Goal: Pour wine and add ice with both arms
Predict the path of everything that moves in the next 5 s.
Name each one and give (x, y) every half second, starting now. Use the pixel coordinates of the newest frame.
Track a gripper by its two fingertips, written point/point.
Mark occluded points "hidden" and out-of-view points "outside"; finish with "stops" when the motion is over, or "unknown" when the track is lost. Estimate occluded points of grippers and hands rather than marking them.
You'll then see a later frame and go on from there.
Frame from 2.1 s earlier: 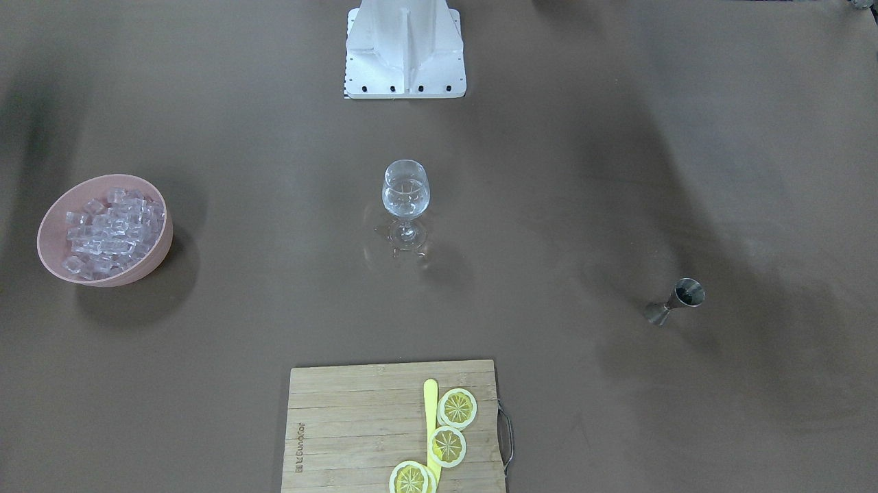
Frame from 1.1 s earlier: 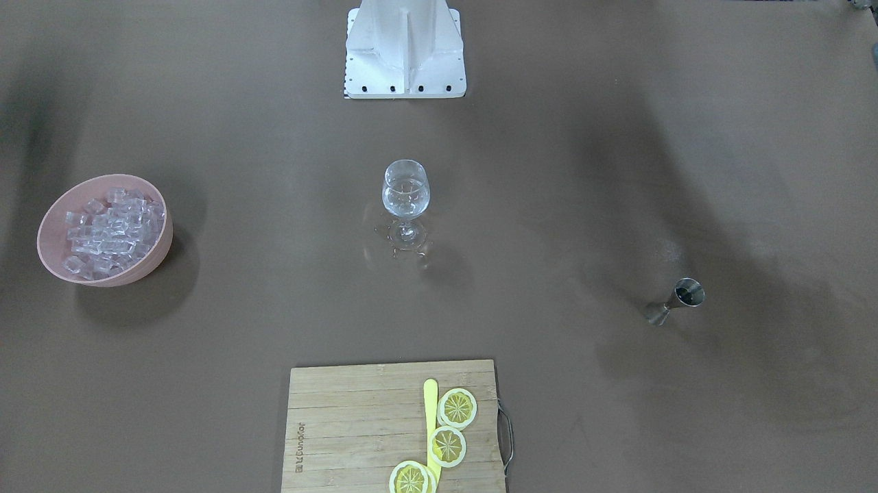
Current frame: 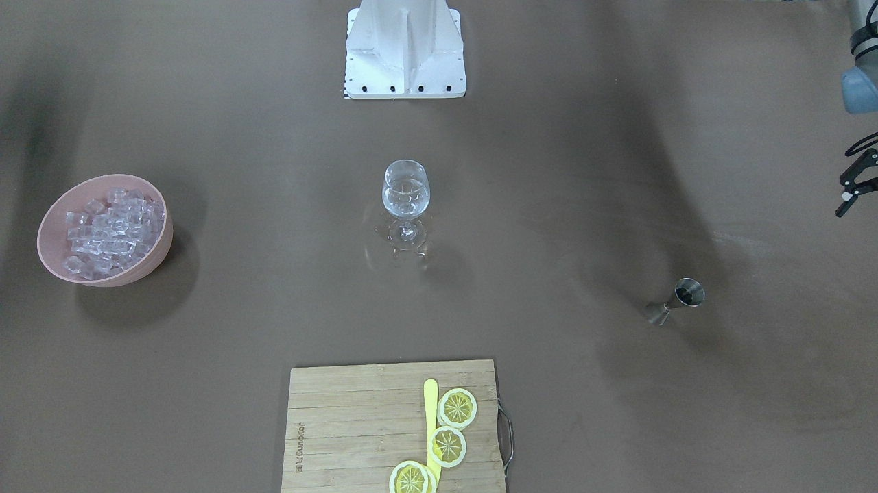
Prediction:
robot's left gripper: outside/(842, 216) (840, 269)/(782, 238) (788, 291)/(732, 261) (744, 280)/(695, 251) (724, 287)/(675, 260) (712, 298)/(662, 276) (703, 306)/(652, 285) (687, 312)/(639, 292) (683, 316)/(635, 296) (686, 319)/(641, 301) (672, 318)/(652, 311)

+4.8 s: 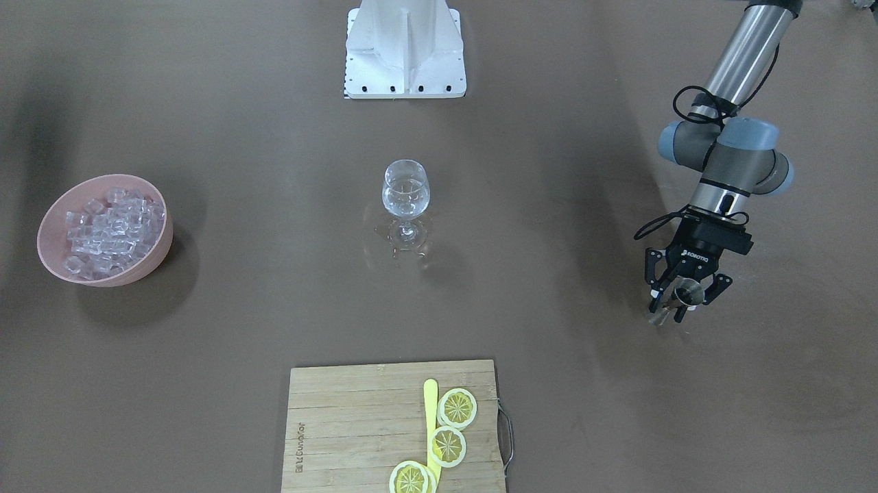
steel jigger: (676, 301) (650, 293) (624, 284) (585, 263) (557, 245) (540, 233) (520, 222) (495, 215) (470, 208) (455, 204) (451, 203)
robot's left gripper: (678, 319)/(648, 308) (666, 317)/(654, 313) (624, 311)/(612, 305) (568, 282)/(557, 274) (545, 271)/(534, 262) (522, 259)/(511, 249) (517, 254)/(506, 245) (477, 237)/(468, 231) (459, 228)/(452, 223) (449, 229)/(444, 224) (444, 225)/(440, 222)

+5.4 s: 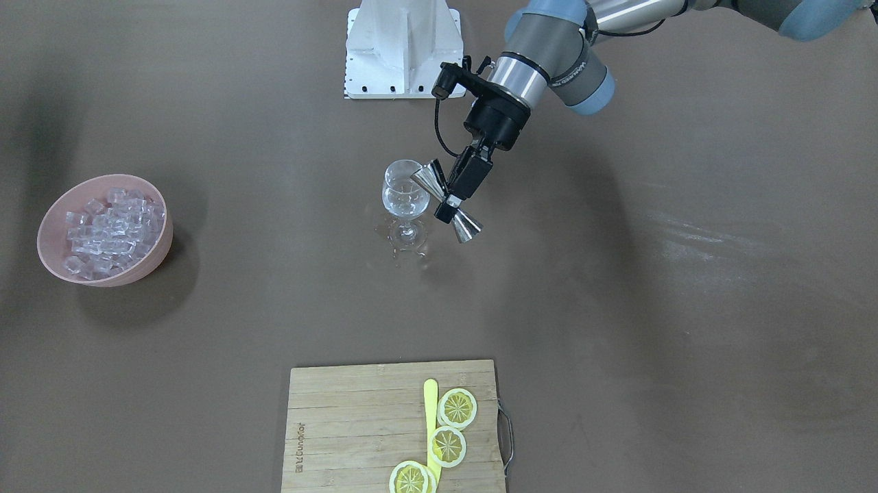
steel jigger: (447, 203) (441, 199) (440, 192) (439, 185) (439, 178) (490, 185) (548, 206) (636, 252) (732, 303) (742, 299) (752, 295)
robot's left gripper: (441, 223)/(439, 221) (434, 220)/(434, 219) (429, 218)/(431, 218) (427, 216)/(428, 215) (435, 201)/(431, 200) (490, 212)/(481, 208) (557, 238)/(544, 233) (642, 281)/(629, 277) (723, 319)/(711, 316) (737, 312)/(725, 310) (749, 310)/(738, 308)

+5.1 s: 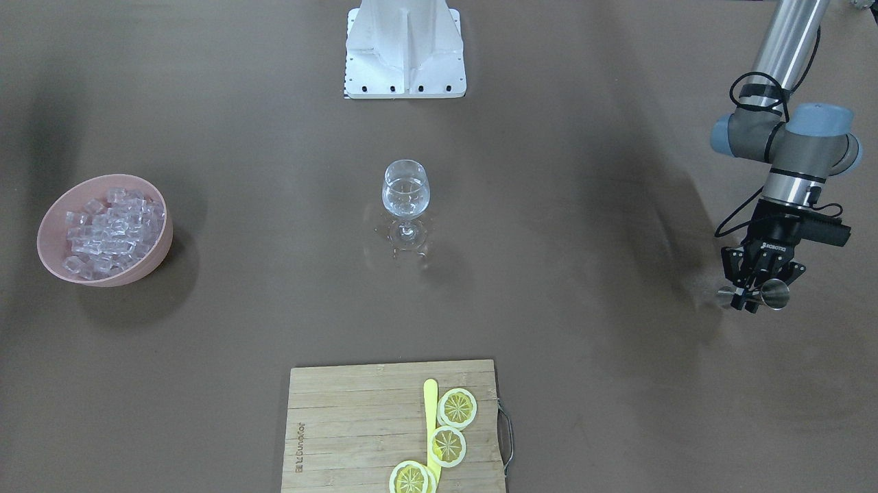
robot's left gripper: (751, 311)/(739, 308) (755, 310)/(740, 307) (773, 304)/(726, 294) (788, 273)/(741, 261) (816, 261)/(770, 247) outside/(836, 282) outside/(857, 302) outside/(864, 304) stops
robot's right gripper: outside outside outside outside outside (21, 232)/outside (95, 223)/(36, 229) (130, 218)/(76, 224) (138, 225)/(90, 231) (128, 231)/(103, 233) (127, 230)/(102, 233)

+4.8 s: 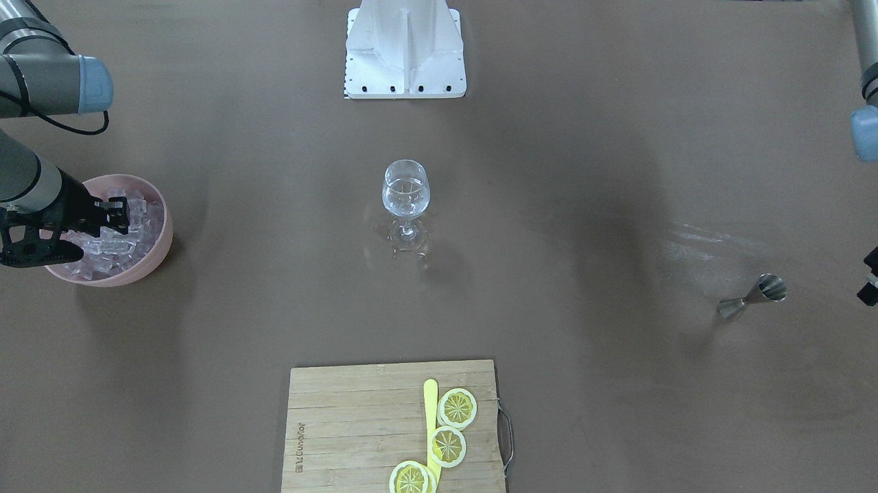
clear ice cube: (112, 230) (112, 230) (112, 230) (142, 226) (208, 216) (274, 206) (336, 196) (398, 186) (405, 188) (406, 192) (406, 196)
robot's right gripper: (127, 230)/(102, 233) (129, 229)/(95, 232) (122, 229)/(106, 230) (129, 223)/(113, 225) (177, 222)/(160, 223) (294, 210)/(278, 210) (376, 204)/(360, 202) (416, 195)/(400, 193) (421, 189)/(405, 187) (430, 186)/(391, 181) (342, 184)/(284, 180)

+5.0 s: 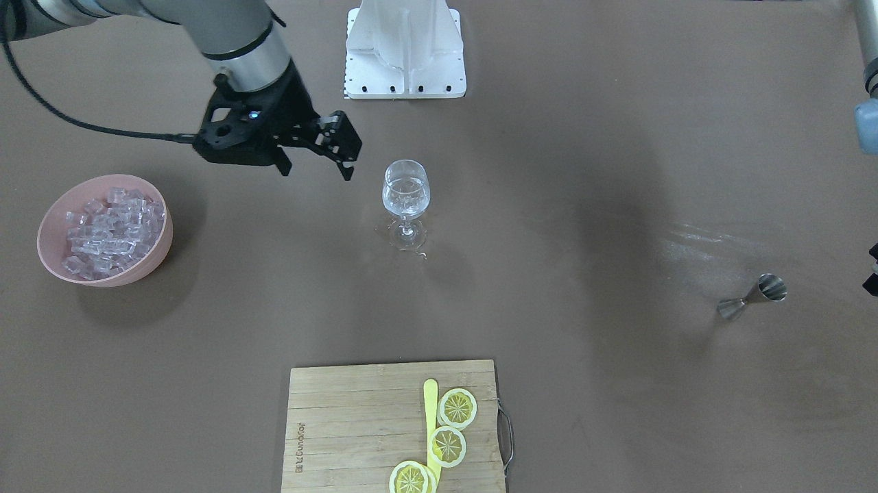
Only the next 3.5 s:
robot's left gripper: outside/(873, 295) outside outside outside outside stops
robot's right gripper: (350, 182)/(293, 178) (178, 245)/(109, 256) outside outside outside outside outside outside

